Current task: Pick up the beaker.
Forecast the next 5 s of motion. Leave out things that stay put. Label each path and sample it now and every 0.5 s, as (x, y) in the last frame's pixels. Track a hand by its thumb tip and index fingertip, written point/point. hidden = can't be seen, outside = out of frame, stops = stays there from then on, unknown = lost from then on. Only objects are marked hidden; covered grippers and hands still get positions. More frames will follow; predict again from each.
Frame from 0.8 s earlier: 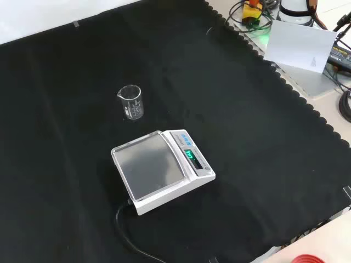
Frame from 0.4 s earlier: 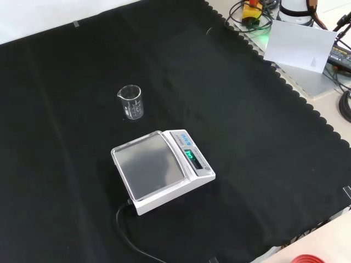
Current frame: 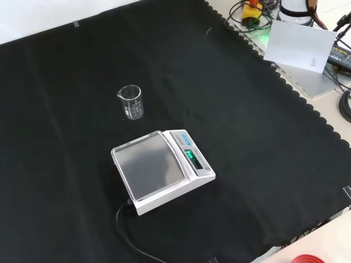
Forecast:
white five-fingered robot hand: outside outside outside (148, 36)/(98, 26) (141, 65)/(94, 62) (150, 77)/(102, 76) (158, 89)/(110, 91) (155, 100)/(108, 102) (154, 103)/(108, 105) (153, 104)/(112, 104) (151, 104)/(118, 100)

